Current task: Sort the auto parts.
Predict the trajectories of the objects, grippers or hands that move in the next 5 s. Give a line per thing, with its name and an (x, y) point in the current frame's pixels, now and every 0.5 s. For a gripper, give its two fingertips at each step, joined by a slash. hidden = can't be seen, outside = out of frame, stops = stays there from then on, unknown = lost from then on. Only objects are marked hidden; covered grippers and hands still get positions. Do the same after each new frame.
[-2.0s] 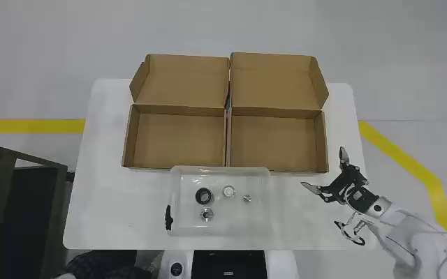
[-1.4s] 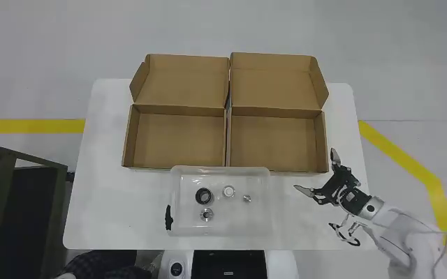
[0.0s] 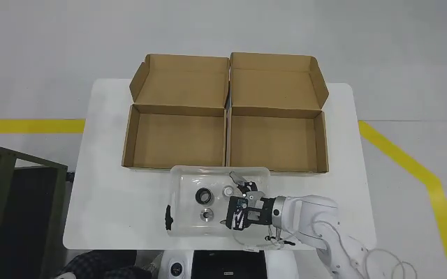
white plastic bottle: (228, 192) (228, 192) (228, 192) (228, 191) (242, 173) (252, 154) (254, 146) (247, 142) (243, 132) (247, 126) (246, 130)
robot's right gripper: (221, 225)/(230, 175) (221, 214)/(228, 179) (222, 202)/(224, 188) (220, 199)/(223, 183) (232, 183)/(236, 164) (245, 162)/(250, 142) (246, 156)/(251, 134) (236, 153)/(242, 134) (234, 137)/(241, 122) (242, 127)/(249, 115) (240, 132)/(247, 122)

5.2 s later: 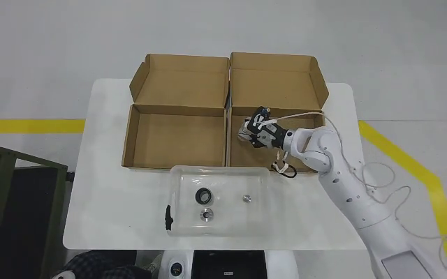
small silver-capped vial: (247, 199) (247, 199) (247, 199) hidden (247, 199) (247, 199) (247, 199) (247, 199) (244, 199) (234, 197) (224, 185)
robot's right gripper: (239, 135)/(245, 124) (237, 144)/(255, 110) (239, 155)/(257, 108) (238, 193)/(247, 139) (241, 216)/(242, 165) (246, 224)/(241, 176) (248, 225)/(241, 181) (246, 214)/(243, 187) (243, 204)/(242, 197) (231, 203)/(231, 197) (219, 193)/(219, 185)

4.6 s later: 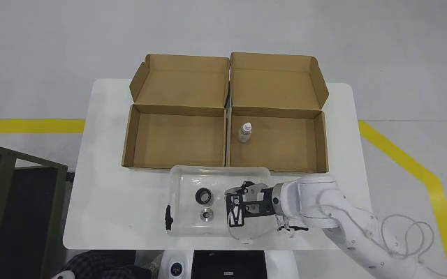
small silver-capped vial: (231, 196) (222, 182) (227, 167) (233, 154) (243, 151) (252, 146) hidden hidden hidden hidden hidden
robot's right gripper: (229, 202)/(228, 195) (218, 186)/(219, 178) (218, 165)/(219, 157) (228, 159)/(229, 150) (237, 155)/(238, 148) (250, 149)/(251, 143) (259, 144)/(261, 139) (260, 144)/(261, 139) (256, 146)/(261, 129) (256, 152)/(263, 130) (232, 187)/(237, 158)

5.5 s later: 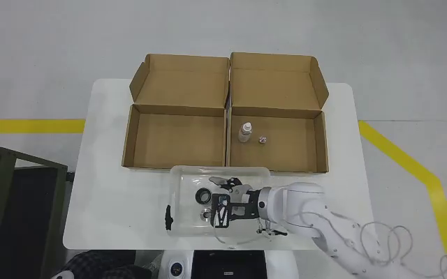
black cylindrical sleeve: (204, 196) (204, 196) (204, 196) (201, 194) (197, 192) (194, 190) (205, 177) (212, 168) (216, 160) (218, 155) (210, 147)
robot's right gripper: (211, 215)/(213, 177) (202, 213)/(204, 179) (199, 207)/(201, 179) (199, 208)/(200, 182) (194, 206)/(196, 186) (190, 202)/(192, 180) (198, 190)/(202, 167) (205, 181)/(210, 157) (209, 174)/(214, 149) (211, 167)/(217, 143) (200, 160)/(209, 137)

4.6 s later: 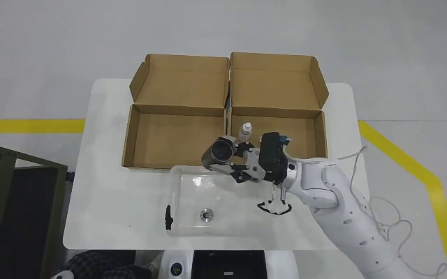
black cylindrical sleeve: (218, 153) (207, 146) (197, 135) hidden hidden hidden hidden (203, 130) stops
robot's right gripper: (210, 166)/(216, 142) (198, 158)/(207, 136) (191, 147)/(199, 127) (192, 136)/(200, 118) (194, 134)/(201, 117) (195, 140)/(205, 117) (189, 143)/(203, 108) (188, 171)/(199, 126) (197, 209)/(200, 162) (205, 222)/(204, 180) (208, 228)/(205, 189)

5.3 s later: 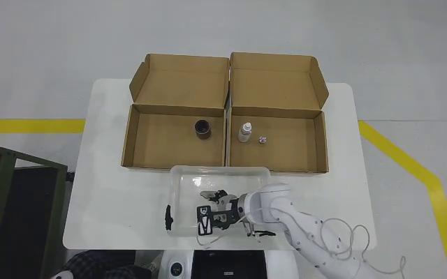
silver flanged metal part: hidden hidden hidden (199, 196) (204, 172) (212, 150) (211, 145) (202, 145) (198, 143) hidden hidden
robot's right gripper: (208, 229)/(204, 192) (204, 224)/(202, 204) (199, 218)/(198, 204) (192, 205)/(193, 189) (197, 178)/(200, 163) (206, 156)/(210, 142) (205, 152)/(209, 137) (194, 151)/(198, 137) (191, 149)/(195, 135) (192, 152)/(194, 139) (195, 153)/(197, 141)

